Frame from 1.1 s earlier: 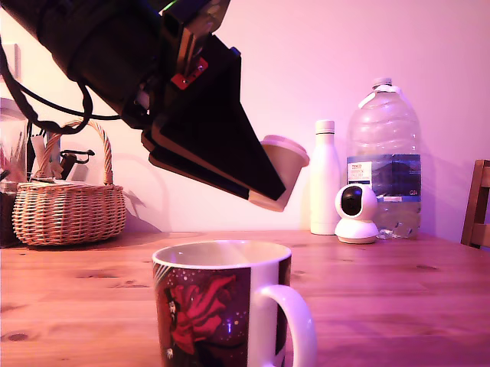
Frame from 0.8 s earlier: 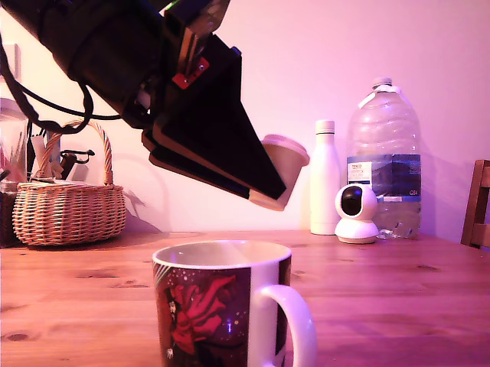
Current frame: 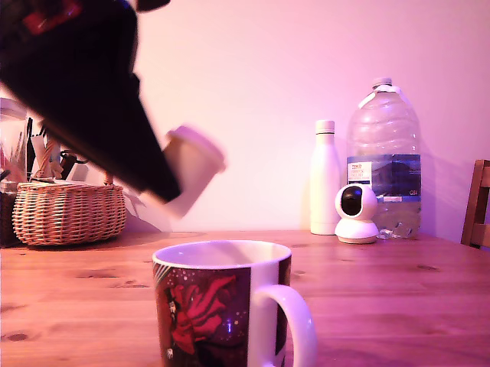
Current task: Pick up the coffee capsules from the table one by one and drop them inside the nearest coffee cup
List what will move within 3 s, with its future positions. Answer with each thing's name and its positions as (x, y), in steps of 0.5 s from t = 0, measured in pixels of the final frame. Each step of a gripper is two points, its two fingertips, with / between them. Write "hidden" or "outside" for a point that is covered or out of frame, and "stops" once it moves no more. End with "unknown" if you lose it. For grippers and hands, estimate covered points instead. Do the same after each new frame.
cup-shaped coffee capsule: (185, 170) (188, 181) (209, 194) (227, 216) (228, 216) hidden hidden
gripper: (171, 196)/(176, 191) (149, 219)/(153, 219) (202, 215)/(207, 215) (209, 234)/(215, 237) (215, 232)/(222, 236) (226, 224)/(250, 231) (243, 148)/(254, 144)

